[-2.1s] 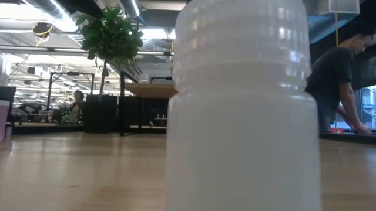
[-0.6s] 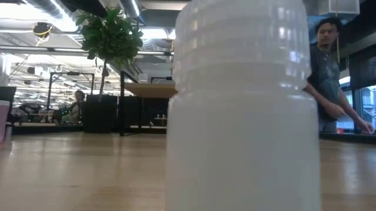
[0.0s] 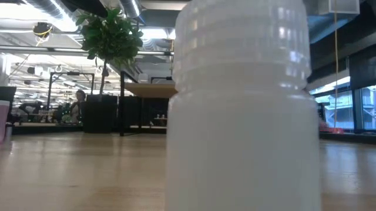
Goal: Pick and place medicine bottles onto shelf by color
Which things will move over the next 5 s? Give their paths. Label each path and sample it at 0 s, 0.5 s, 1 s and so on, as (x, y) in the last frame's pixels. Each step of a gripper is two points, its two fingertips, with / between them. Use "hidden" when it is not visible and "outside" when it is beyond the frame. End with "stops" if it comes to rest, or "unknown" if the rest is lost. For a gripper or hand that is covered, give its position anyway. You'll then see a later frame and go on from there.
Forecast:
robot's left gripper: (108, 16)/(108, 16) (116, 13)/(116, 13) stops

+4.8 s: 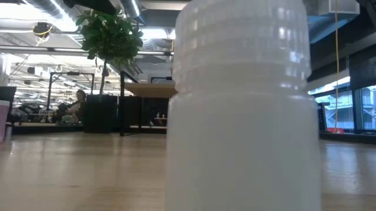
robot's left gripper: (116, 13)/(116, 13) (116, 13)/(116, 13) (116, 13)/(116, 13) (107, 16)/(107, 16) (45, 42)/(45, 42) (23, 39)/(23, 39) (24, 39)/(24, 39) (25, 39)/(25, 39) (48, 38)/(48, 38) (44, 45)/(44, 45) (32, 48)/(33, 42)
robot's right gripper: (209, 76)/(215, 76) (204, 60)/(209, 62) (213, 38)/(213, 43) (216, 27)/(211, 33) (212, 14)/(205, 22) outside/(201, 6) outside stops

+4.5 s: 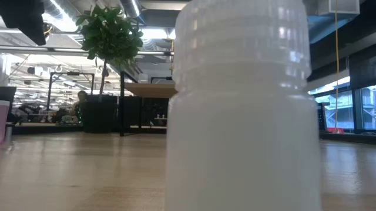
robot's left gripper: (44, 45)/(44, 45) (32, 48)/(33, 42) (10, 56)/(17, 38) outside outside outside outside outside outside outside/(6, 122) outside/(4, 123)

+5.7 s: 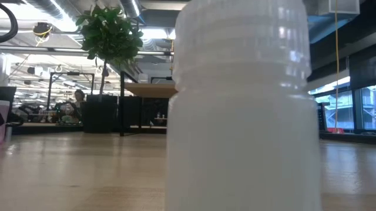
pink medicine bottle: (1, 122) (1, 122) (1, 122) (1, 122) (1, 122) (1, 122) (2, 122) (6, 119) (19, 108) (63, 84) (109, 80)
robot's left gripper: outside/(2, 125) outside/(11, 130) outside/(16, 126) outside/(17, 126) outside/(14, 127) outside/(12, 125) (1, 125)/(10, 124) (8, 121)/(14, 121) (27, 110)/(33, 110) (67, 85)/(71, 85) (114, 84)/(117, 84)

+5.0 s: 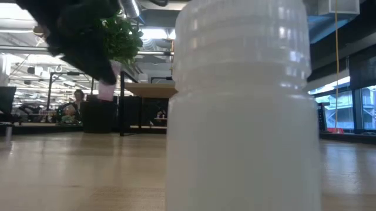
pink medicine bottle: (109, 80) (135, 86) (162, 92) (172, 97) hidden hidden hidden hidden hidden hidden hidden
robot's left gripper: (114, 84)/(117, 84) (150, 86)/(153, 86) (170, 96)/(173, 95) (178, 105)/(181, 105) (185, 122)/(188, 123) (185, 122)/(188, 123) (185, 124)/(188, 125) (185, 126)/(188, 127) (184, 127)/(190, 127) (179, 127)/(191, 129) (176, 122)/(189, 125)
robot's right gripper: outside/(194, 1) (214, 9)/(209, 18) outside/(224, 6) outside/(227, 13) outside/(228, 11) outside/(230, 3) stops

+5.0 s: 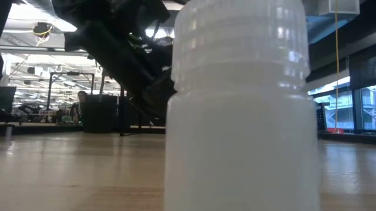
robot's left gripper: (176, 122)/(189, 125) (151, 113)/(162, 116) (136, 79)/(144, 76) (123, 56)/(128, 51) (114, 52)/(120, 47) (114, 51)/(121, 47) (114, 51)/(121, 46) (114, 52)/(121, 46) (114, 52)/(121, 47) (113, 52)/(118, 47) (106, 49)/(106, 42)
robot's right gripper: outside/(229, 2) outside/(228, 1) outside/(227, 1) outside (225, 5)/(217, 15) (219, 12)/(212, 18) (220, 12)/(212, 18) (216, 25)/(205, 31) (206, 69)/(193, 71) (193, 98)/(181, 97) (189, 99)/(178, 98)

